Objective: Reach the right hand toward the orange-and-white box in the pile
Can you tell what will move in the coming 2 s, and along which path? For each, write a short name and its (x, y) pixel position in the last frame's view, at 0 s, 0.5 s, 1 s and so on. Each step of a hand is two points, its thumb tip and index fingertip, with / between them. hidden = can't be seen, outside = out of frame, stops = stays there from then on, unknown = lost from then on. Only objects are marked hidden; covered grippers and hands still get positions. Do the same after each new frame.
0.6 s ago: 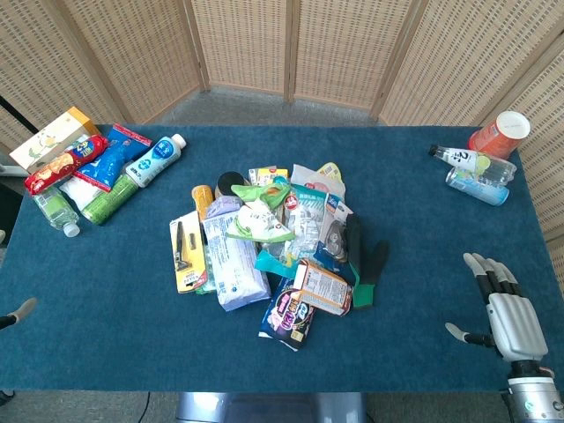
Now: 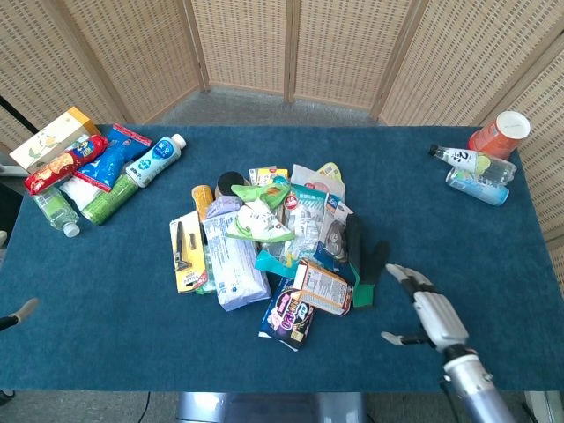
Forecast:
right hand: (382, 334)/(387, 265) (332, 329)/(333, 262) (317, 320)/(320, 255) (311, 314)/(315, 255) (308, 309)/(316, 268)

